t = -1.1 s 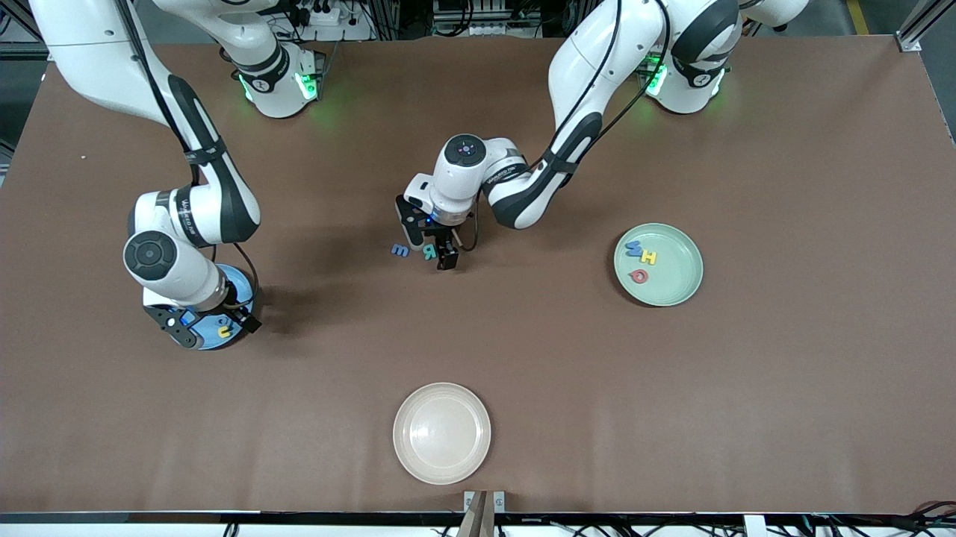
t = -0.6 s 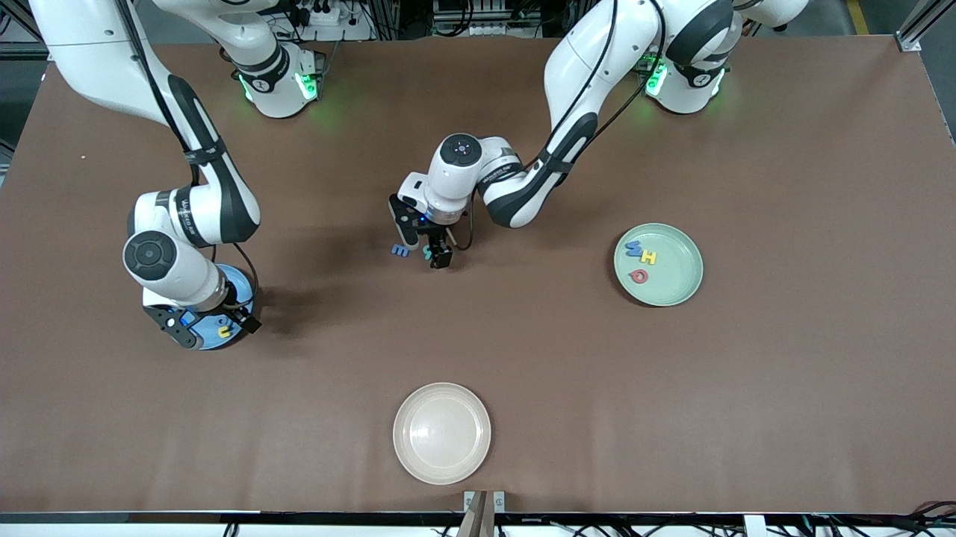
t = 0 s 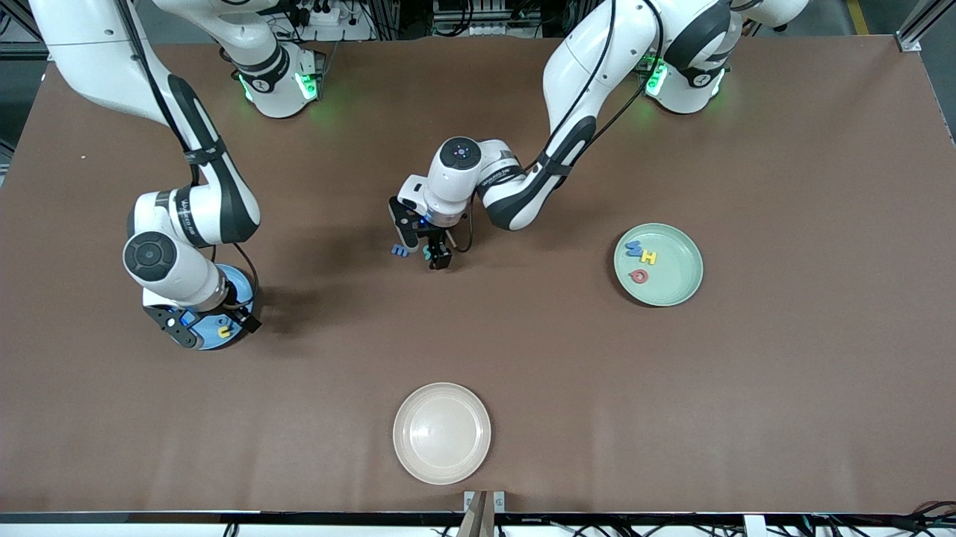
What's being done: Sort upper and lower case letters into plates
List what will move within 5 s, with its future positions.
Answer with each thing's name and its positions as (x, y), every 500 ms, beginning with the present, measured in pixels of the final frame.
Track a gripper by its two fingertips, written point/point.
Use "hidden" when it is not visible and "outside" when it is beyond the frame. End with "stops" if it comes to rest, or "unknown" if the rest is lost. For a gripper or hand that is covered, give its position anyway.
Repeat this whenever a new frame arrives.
robot's left gripper: (419, 237)/(432, 266) (417, 242)/(426, 262) (421, 239)/(430, 262) (424, 243)/(430, 258) (426, 243)/(432, 256) (465, 241)/(471, 255) (561, 260)/(566, 276) (627, 243)/(632, 258) (665, 241)/(671, 254) (667, 239)/(676, 257) (670, 248)/(685, 273)
robot's right gripper: (224, 299)/(253, 324) (221, 298)/(250, 324) (221, 299)/(250, 325) (220, 299)/(249, 326) (220, 300)/(249, 326) (224, 300)/(253, 327) (262, 295)/(288, 323) (312, 281)/(337, 309) (346, 272)/(363, 305) (379, 260)/(388, 295) (389, 241)/(387, 277)

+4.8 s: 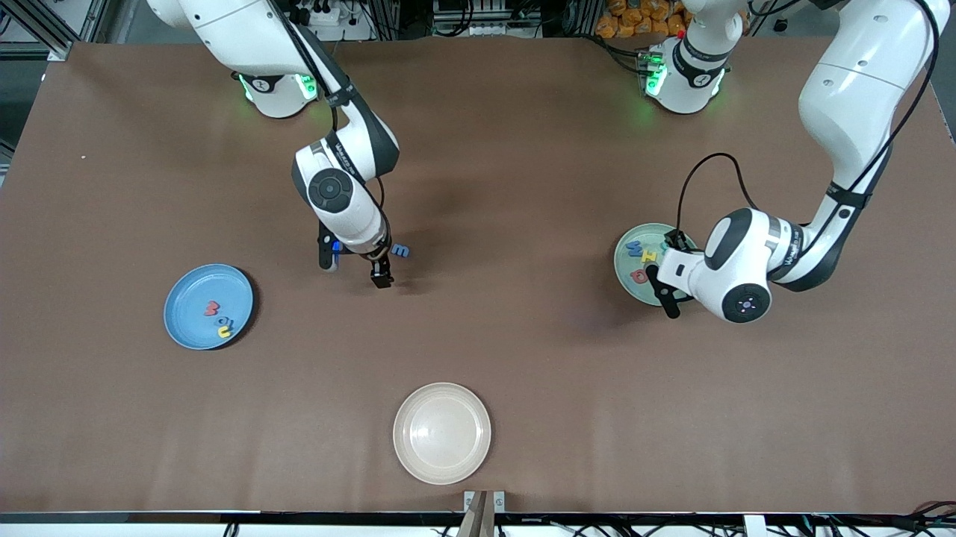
robot's left gripper: (669, 241)/(682, 267) (661, 260)/(682, 282) (667, 277)/(697, 293) (691, 271)/(738, 291) (752, 236)/(811, 251) (781, 212)/(843, 225) (796, 211)/(856, 214) (799, 201)/(863, 211) (783, 199)/(846, 198) stops
robot's right gripper: (387, 243)/(389, 279) (392, 236)/(387, 272) (405, 236)/(400, 271) (406, 237)/(401, 272) (409, 249)/(407, 262) (410, 250)/(409, 262) (363, 263)/(365, 274) (242, 285)/(248, 295) (186, 289)/(201, 307) (147, 273)/(186, 294) (105, 239)/(155, 246)

